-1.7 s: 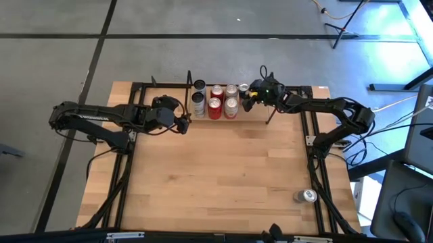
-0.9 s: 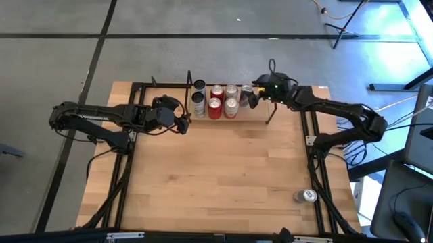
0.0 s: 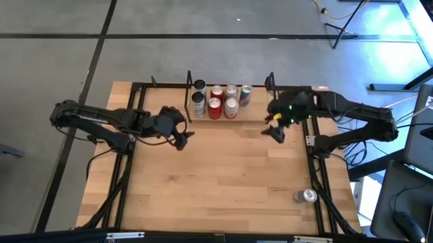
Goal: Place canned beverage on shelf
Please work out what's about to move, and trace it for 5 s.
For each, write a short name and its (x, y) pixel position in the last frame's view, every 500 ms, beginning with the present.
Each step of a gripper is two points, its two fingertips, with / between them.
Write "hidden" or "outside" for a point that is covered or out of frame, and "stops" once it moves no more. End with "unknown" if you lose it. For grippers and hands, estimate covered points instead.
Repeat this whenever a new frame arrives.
blue and silver slim can: (305, 196) (305, 196) (305, 196) (305, 196) (305, 196) (275, 180) (233, 157) (231, 155) (234, 147) (243, 122) (246, 103)
robot's left gripper: (187, 120)/(195, 131) (188, 132)/(193, 146) (189, 131)/(194, 146) (190, 133)/(194, 147) (190, 133)/(194, 148) (194, 134)/(198, 150) (217, 149)/(217, 156) (217, 158)/(217, 160) (220, 155)/(220, 157) (202, 145)/(202, 147) (200, 133)/(200, 135)
robot's right gripper: (261, 131)/(264, 119) (281, 168)/(287, 156) (299, 185)/(308, 173) (306, 200)/(316, 189) (306, 200)/(312, 191) (279, 185)/(283, 177) (240, 163)/(243, 153) (235, 160)/(237, 150) (230, 148)/(233, 139) (248, 125)/(251, 116) (245, 109)/(245, 101)

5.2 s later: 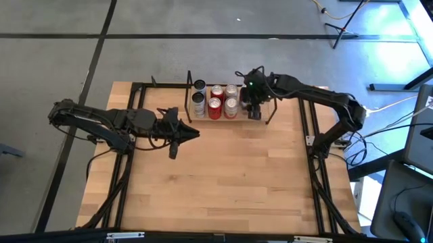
robot's left gripper: (200, 132)/(200, 135) (200, 132)/(200, 134) (200, 132)/(200, 134) (200, 132)/(200, 134) (195, 134)/(195, 135) (180, 130)/(180, 130) (175, 129)/(175, 129) (177, 133)/(177, 133) (176, 138)/(176, 138) (177, 138)/(177, 138) (173, 136)/(173, 136)
robot's right gripper: (244, 108)/(245, 100) (242, 109)/(242, 101) (242, 110)/(242, 100) (240, 107)/(241, 93) (238, 105)/(239, 92) (246, 108)/(246, 108) (261, 117)/(261, 116) (266, 124)/(266, 123) (274, 126)/(274, 125) stops

